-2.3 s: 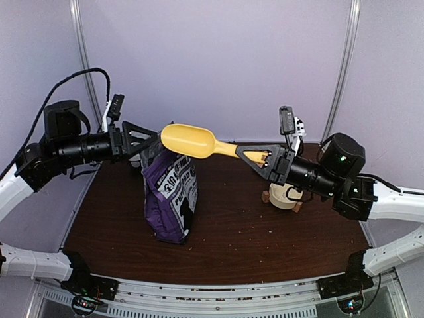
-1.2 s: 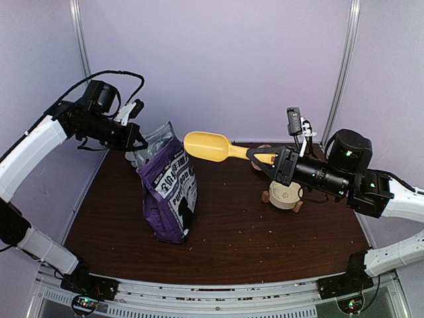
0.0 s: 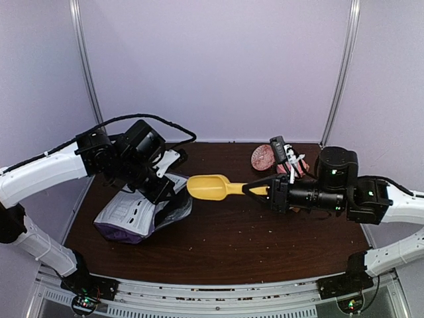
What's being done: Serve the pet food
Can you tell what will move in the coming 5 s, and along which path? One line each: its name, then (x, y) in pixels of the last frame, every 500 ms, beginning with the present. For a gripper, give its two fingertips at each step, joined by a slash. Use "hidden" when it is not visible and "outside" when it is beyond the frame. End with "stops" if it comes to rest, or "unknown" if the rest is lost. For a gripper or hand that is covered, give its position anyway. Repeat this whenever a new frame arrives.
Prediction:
yellow plastic scoop: (218, 188) (199, 202) (184, 222) (180, 219) hidden hidden hidden (147, 220) (150, 221) (166, 206) (181, 191)
purple pet food bag: (143, 209) (144, 210) (144, 213) (143, 217) (142, 218) (140, 218) (135, 220) (132, 221) (133, 219) (134, 216) (136, 213)
robot's left gripper: (174, 198)/(174, 198) (173, 197)/(173, 197) (166, 194)/(167, 194) (163, 205)/(163, 205) (166, 209)/(166, 209) (170, 211)/(171, 211) (165, 209)/(165, 209) (162, 205)/(163, 205) (156, 196)/(157, 196) (152, 187)/(152, 187) (152, 180)/(152, 180)
robot's right gripper: (244, 189)/(247, 187) (222, 207)/(226, 204) (197, 216)/(202, 212) (193, 232)/(199, 227) (181, 218)/(187, 216) (173, 211)/(179, 209) (162, 210)/(167, 209) (155, 216)/(159, 216) (170, 214)/(173, 215) (203, 199)/(206, 203) (214, 190)/(216, 194)

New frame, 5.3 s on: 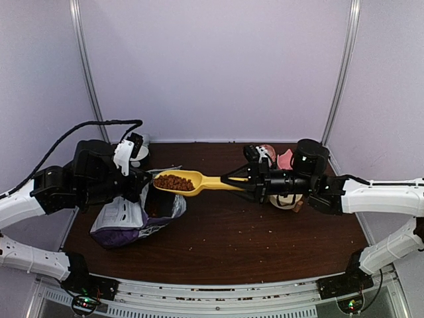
yellow plastic scoop: (190, 182) (213, 161) (266, 154) (294, 173) (300, 186) (305, 189) (310, 185) (309, 179) (294, 170) (230, 175) (204, 196)
purple pet food bag: (136, 211) (138, 210) (138, 209) (139, 209) (140, 209) (141, 209) (141, 209) (141, 209) (146, 209) (162, 210) (167, 212)
robot's left gripper: (150, 176)/(150, 176) (151, 176)/(151, 176) (151, 175)/(151, 175) (152, 174)/(152, 175) (155, 176)/(155, 176) (155, 176)/(156, 176) (157, 177)/(157, 177) (158, 178)/(158, 178) (162, 181)/(162, 182) (183, 182)/(183, 182) (191, 185)/(191, 185)
robot's right gripper: (222, 180)/(222, 185) (240, 165)/(238, 171) (289, 159)/(288, 164) (314, 176)/(314, 181) (314, 192)/(315, 197) (318, 189)/(320, 193) (323, 182)/(326, 186) (319, 176)/(324, 178) (312, 164)/(316, 165) (258, 176)/(260, 176) (212, 198)/(218, 196)

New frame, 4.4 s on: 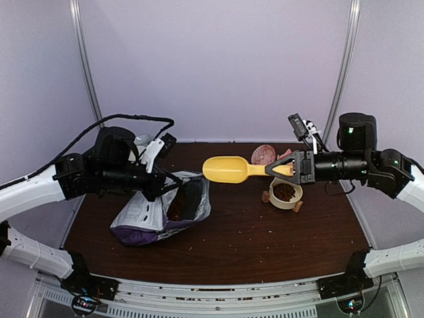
yellow plastic scoop: (237, 170) (204, 196) hidden (176, 217) (171, 223) (194, 210) (207, 197) (215, 184) (229, 165) (279, 165) (297, 181)
robot's left gripper: (181, 183)/(181, 183) (189, 186)/(189, 186) (197, 191)/(197, 191) (196, 195)/(196, 195) (193, 194)/(193, 194) (186, 186)/(186, 186) (180, 179)/(180, 179) (172, 170)/(172, 170) (171, 170)/(171, 170) (167, 168)/(167, 168) (167, 168)/(167, 168)
robot's right gripper: (266, 170)/(268, 170) (219, 195)/(225, 193) (189, 205)/(194, 204) (180, 216)/(185, 214) (183, 223)/(186, 222) (217, 209)/(219, 211) (236, 195)/(237, 199) (249, 186)/(248, 190) (263, 168)/(260, 173) (302, 173)/(301, 178) (314, 187)/(314, 192)

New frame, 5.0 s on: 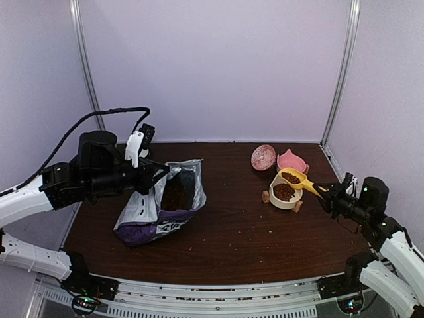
yellow plastic scoop: (297, 180) (299, 189) (302, 189) (305, 189) (311, 186) (288, 168) (246, 173) (207, 195) (189, 217) (177, 218) (188, 206)
purple pet food bag: (161, 205) (161, 206) (161, 206) (162, 206) (162, 206) (161, 206) (162, 208) (165, 212) (165, 215) (163, 217) (163, 213)
robot's left gripper: (167, 168)/(167, 168) (168, 169)/(168, 169) (169, 170)/(169, 170) (169, 170)/(169, 170) (169, 170)/(169, 170) (168, 170)/(169, 170) (169, 171)/(169, 171) (182, 178)/(182, 179) (197, 193)/(197, 193) (197, 197)/(197, 197) (186, 184)/(186, 184)
robot's right gripper: (314, 186)/(314, 191) (314, 194)/(315, 199) (314, 190)/(317, 194) (317, 187)/(321, 190) (321, 183)/(326, 185) (315, 172)/(319, 173) (270, 170)/(272, 170) (215, 188)/(221, 186) (186, 210)/(191, 209) (179, 218)/(184, 217) (197, 207)/(200, 208)

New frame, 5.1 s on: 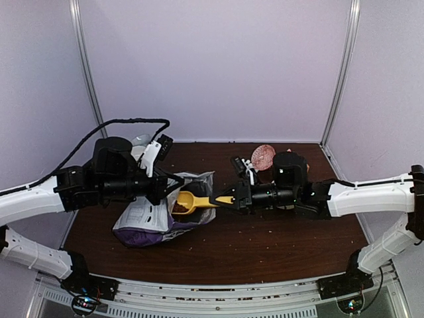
yellow plastic scoop: (191, 202) (209, 195) (225, 179) (267, 153) (302, 158) (308, 159) (308, 158) (311, 157) (311, 157) (291, 151) (262, 143)
robot's left gripper: (183, 182)/(183, 182) (177, 177)/(177, 177) (172, 172)/(172, 172) stops
robot's right gripper: (210, 201)/(212, 204) (237, 196)/(238, 200) (252, 186)/(251, 190) (292, 156)/(291, 161) (316, 163)/(316, 167) (320, 160)/(322, 164) (320, 157)/(322, 161) (321, 155)/(324, 158) (320, 153)/(324, 156) (315, 153)/(319, 154) (297, 138)/(302, 139)

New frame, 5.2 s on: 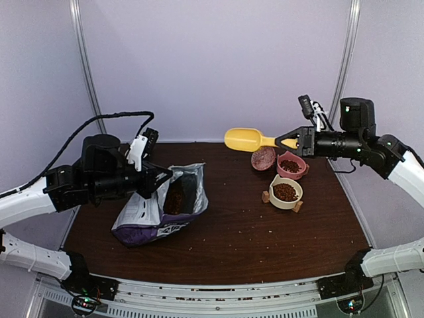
yellow plastic scoop: (252, 140) (210, 186) (187, 199) (173, 218) (167, 222) (187, 208) (200, 193) (208, 180) (210, 166) (242, 150) (267, 140)
purple pet food bag: (160, 207) (160, 206) (160, 211) (156, 216) (156, 217) (158, 213) (158, 211) (156, 208) stops
robot's left gripper: (170, 173)/(170, 173) (171, 171)/(172, 171) (178, 176)/(178, 176) (183, 190)/(183, 190) (181, 187)/(181, 187) (176, 180)/(176, 180) (171, 175)/(171, 175) (165, 169)/(166, 169) stops
robot's right gripper: (277, 142)/(280, 142) (238, 185)/(240, 184) (197, 199)/(203, 197) (176, 220)/(181, 219) (178, 223)/(181, 223) (209, 203)/(212, 206) (231, 190)/(231, 194) (242, 178)/(241, 184) (246, 164)/(244, 170) (267, 150)/(264, 156) (302, 148)/(301, 153)

